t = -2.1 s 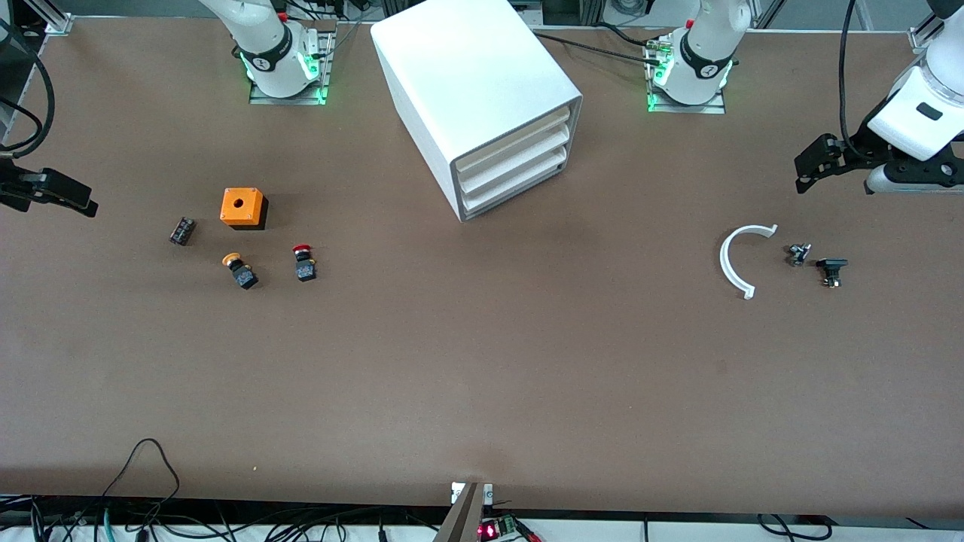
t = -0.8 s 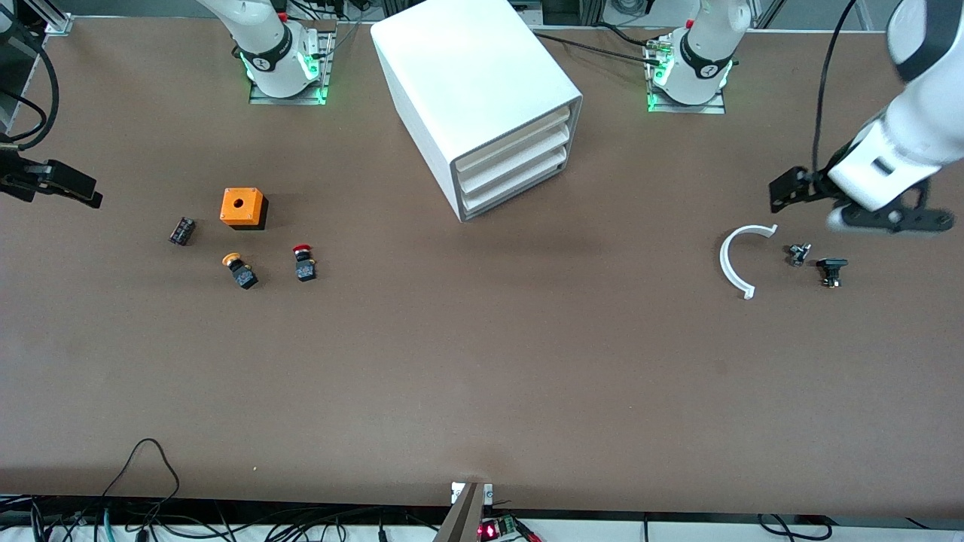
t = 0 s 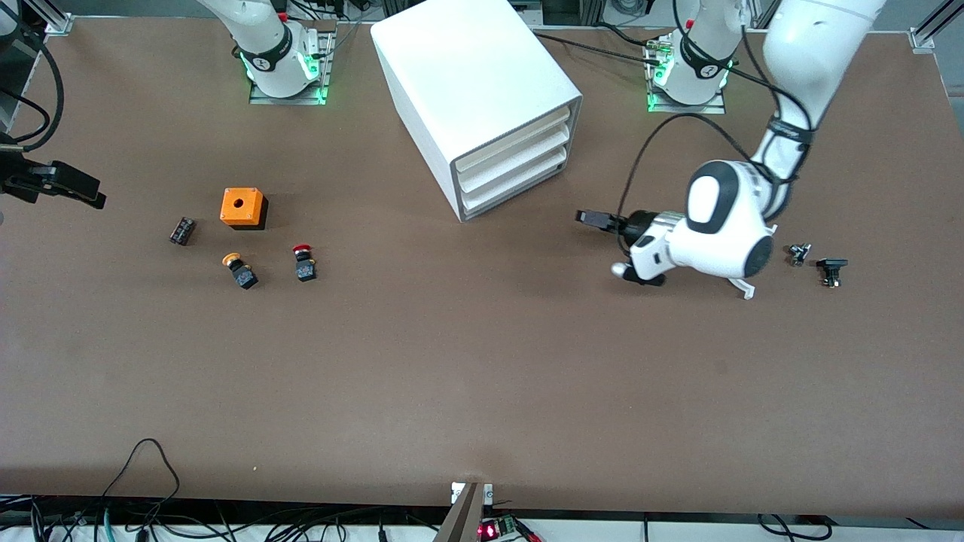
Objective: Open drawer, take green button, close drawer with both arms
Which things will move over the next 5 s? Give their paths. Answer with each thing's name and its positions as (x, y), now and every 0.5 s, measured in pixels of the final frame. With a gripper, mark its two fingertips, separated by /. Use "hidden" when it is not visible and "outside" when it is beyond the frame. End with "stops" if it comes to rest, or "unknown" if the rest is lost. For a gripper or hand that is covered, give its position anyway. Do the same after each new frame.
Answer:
white bottom drawer: (493, 157) (493, 157) (493, 157) (515, 184) (529, 206) stops
green push button: hidden hidden hidden (523, 202) (530, 218) stops
robot's left gripper: (578, 216)/(607, 224) (533, 180)/(552, 191) (519, 163)/(526, 167) (541, 199)/(545, 201) (566, 242)/(578, 247) (668, 270)/(694, 286) (819, 208)/(876, 223) (840, 192)/(903, 194) stops
robot's right gripper: (37, 197)/(99, 203) (52, 203)/(113, 207) (116, 229)/(171, 229) (185, 263)/(235, 259) (294, 271)/(340, 256) (402, 253)/(443, 228) (487, 223)/(509, 182) (520, 219)/(519, 178) (526, 240)/(525, 201) stops

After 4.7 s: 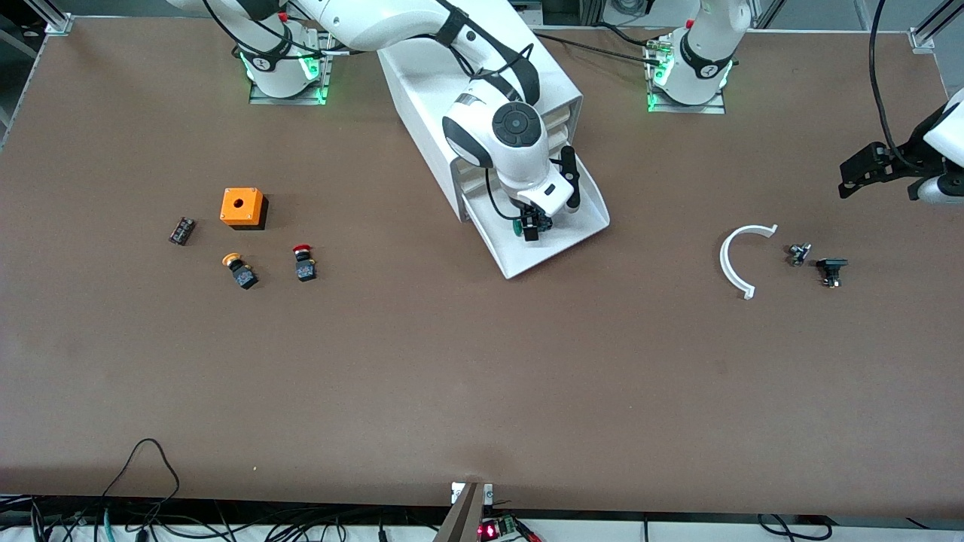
white bottom drawer: (532, 211) (532, 211) (532, 211) (532, 211) (532, 211) (532, 211) (528, 205) (506, 173) (493, 157) stops
green push button: (532, 223) (532, 223) (533, 217) (537, 214) hidden hidden hidden hidden hidden (369, 277) (369, 277)
robot's left gripper: (843, 193)/(907, 195) (841, 194)/(905, 196) (837, 200)/(901, 202) (805, 238)/(864, 243) (720, 300)/(768, 297) (604, 311)/(641, 298) (558, 273)/(593, 259) (530, 217)/(567, 209) (512, 190)/(550, 186) (579, 265)/(616, 250) (729, 238)/(781, 231)
robot's right gripper: (531, 235)/(528, 197) (529, 233)/(526, 200) (533, 227)/(531, 209) (538, 225)/(536, 209) (545, 216)/(545, 199) (424, 276)/(439, 261) (370, 284)/(388, 278) (357, 286)/(374, 282) (336, 281)/(376, 276) (302, 258)/(353, 253) (161, 240)/(221, 247)

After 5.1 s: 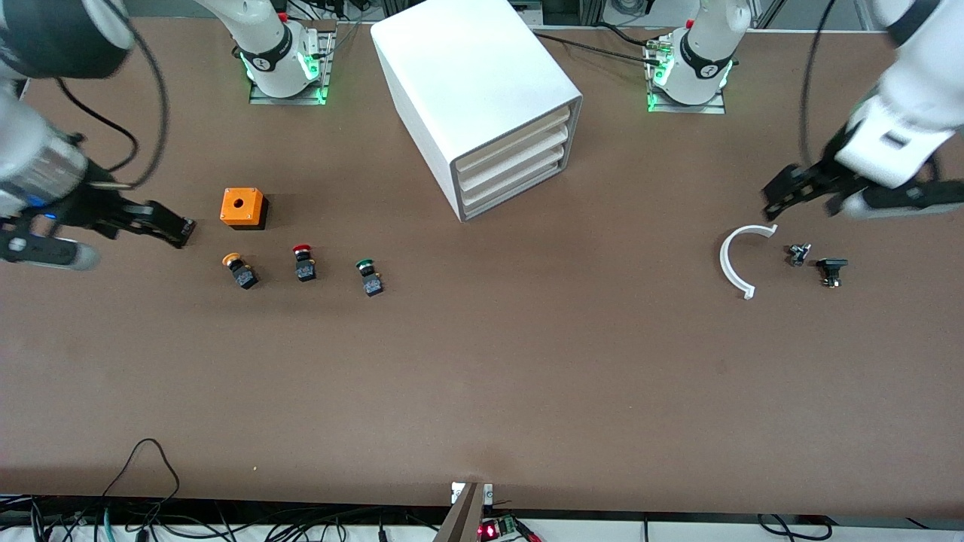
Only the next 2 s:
robot's left gripper: (765, 218)/(822, 213) (813, 179)/(874, 177) stops
robot's right gripper: (121, 234)/(182, 243) (58, 200)/(123, 210) (6, 194)/(72, 202) (32, 177)/(95, 184) (36, 175)/(98, 181)

